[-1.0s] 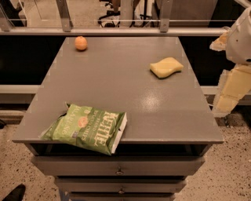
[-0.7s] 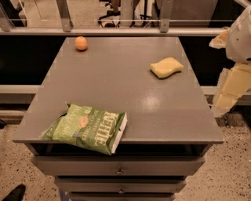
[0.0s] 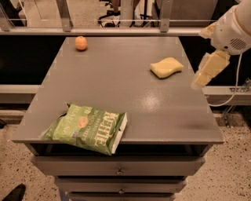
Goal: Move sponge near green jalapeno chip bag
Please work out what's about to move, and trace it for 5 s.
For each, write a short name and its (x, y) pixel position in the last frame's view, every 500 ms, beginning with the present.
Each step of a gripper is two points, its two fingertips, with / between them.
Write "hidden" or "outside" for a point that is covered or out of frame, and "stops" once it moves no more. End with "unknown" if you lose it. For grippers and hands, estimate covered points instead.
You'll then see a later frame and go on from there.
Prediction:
yellow sponge: (166, 68) (166, 68) (166, 68) (166, 68) (166, 68) (168, 64) (167, 64) (162, 64) (158, 65) (145, 76) (129, 89)
robot gripper with yellow fingers: (195, 87)/(200, 34) (176, 76)/(188, 36) (161, 71)/(175, 41) (163, 73)/(176, 46) (165, 75)/(176, 51) (166, 68)/(171, 56) (166, 67)/(169, 56) (163, 68)/(165, 56) (160, 68)/(160, 55) (146, 79)/(147, 65) (129, 91)/(129, 76)

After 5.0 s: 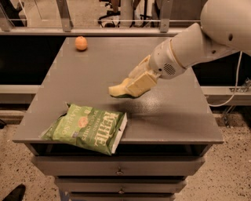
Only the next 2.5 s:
yellow sponge: (129, 89) (126, 92) (124, 92) (123, 93) (124, 98) (124, 98)
robot gripper with yellow fingers: (129, 91)/(129, 76) (124, 92)/(125, 79) (123, 95)/(126, 77) (124, 100)/(130, 71) (129, 108)/(139, 65) (153, 95)/(163, 57)

